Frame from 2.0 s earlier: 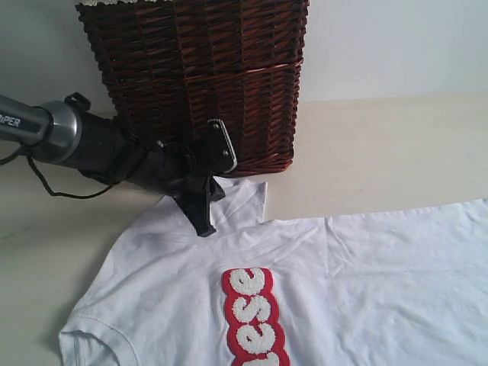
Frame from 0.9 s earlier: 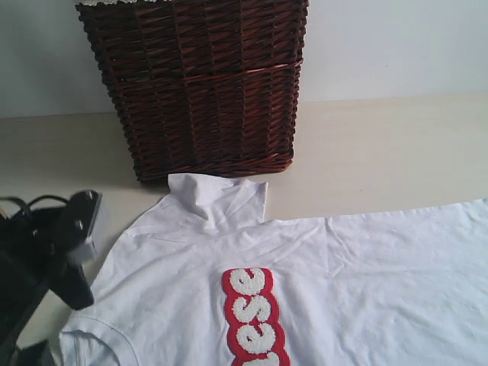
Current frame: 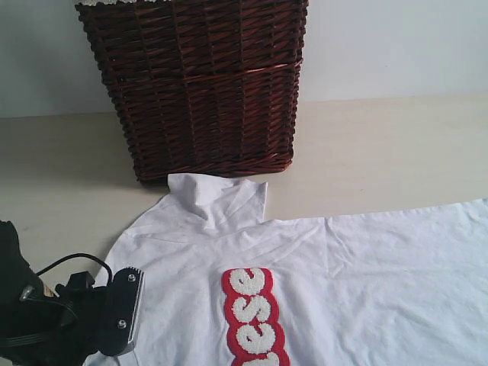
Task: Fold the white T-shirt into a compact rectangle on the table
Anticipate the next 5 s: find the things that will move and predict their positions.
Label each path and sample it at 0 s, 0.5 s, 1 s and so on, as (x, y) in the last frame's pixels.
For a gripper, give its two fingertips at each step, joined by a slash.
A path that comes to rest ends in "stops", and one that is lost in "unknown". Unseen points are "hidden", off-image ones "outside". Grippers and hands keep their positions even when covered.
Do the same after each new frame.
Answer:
robot's left gripper: (116, 338)/outside (107, 330)/outside (110, 361)/outside (114, 356)/outside outside outside stops

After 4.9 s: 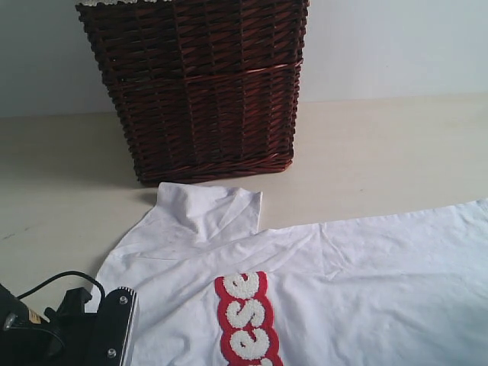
white T-shirt with red lettering: (287, 296) (288, 296) (291, 298) (294, 300) (294, 300) (294, 300) (294, 300) (294, 299) (277, 298) (246, 223) (249, 137)
robot's left gripper: outside outside outside outside outside outside outside outside (108, 316)/(108, 325) (18, 131)/(20, 141) outside

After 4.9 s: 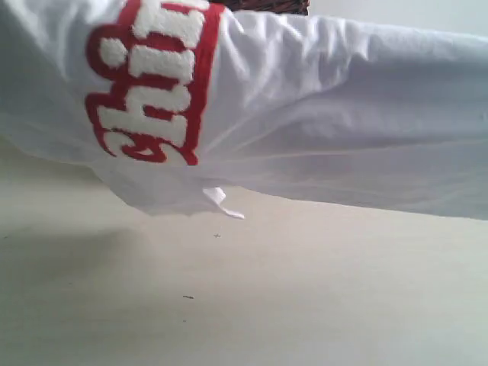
white T-shirt with red lettering: (249, 106) (250, 260) (221, 330) (213, 317) (221, 267) (227, 258) (232, 256) stops
robot's left gripper: outside outside outside outside (28, 163)/(33, 169) (31, 129)/(38, 135) outside/(57, 90) outside outside outside outside
robot's right gripper: outside outside outside outside outside outside outside outside outside outside (473, 278)/(473, 277)

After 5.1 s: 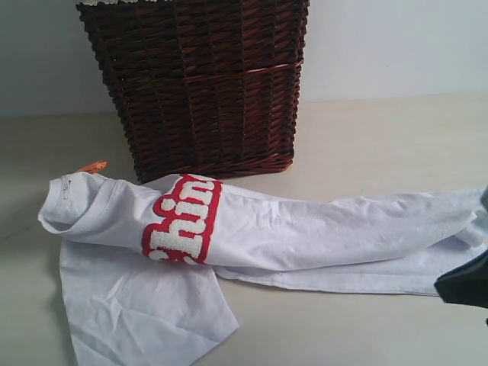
white T-shirt with red lettering: (232, 256) (232, 256) (232, 256) (232, 256) (231, 256) (233, 262) (238, 277) (242, 290) (242, 290) (251, 284) (259, 275)
robot's right gripper: (442, 292)/(442, 291) (394, 263)/(394, 263) (384, 219)/(384, 219) (377, 279)/(377, 279) (367, 249)/(367, 249) (373, 288)/(373, 288) (428, 347)/(428, 347) (325, 251)/(325, 220) (305, 290)/(305, 265) (300, 257)/(300, 257) (323, 188)/(324, 187)

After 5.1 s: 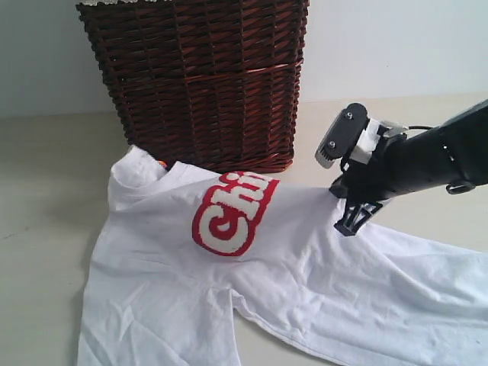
white T-shirt with red lettering: (261, 273) (259, 271) (259, 271) (259, 271) (267, 307) (270, 309) (271, 310) (271, 310) (282, 303) stops
robot's right gripper: (333, 192)/(334, 192) (330, 180)/(354, 161) (237, 225)/(237, 224) (227, 233)/(228, 232) (232, 333)/(232, 333) (256, 243)/(259, 222) outside outside outside (485, 141)/outside outside

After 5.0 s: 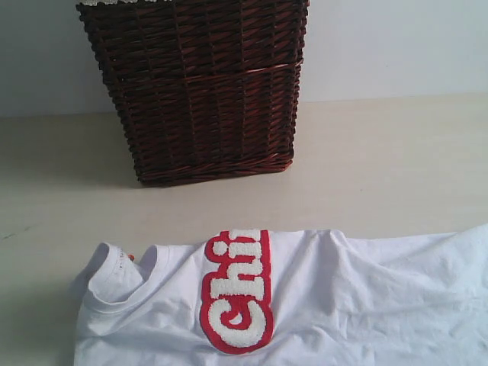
robot's left gripper: outside outside outside outside outside outside (61, 312)/(62, 312) (111, 322)/(111, 322) (124, 317)/(124, 318) (113, 259)/(113, 260) (135, 231)/(135, 231)

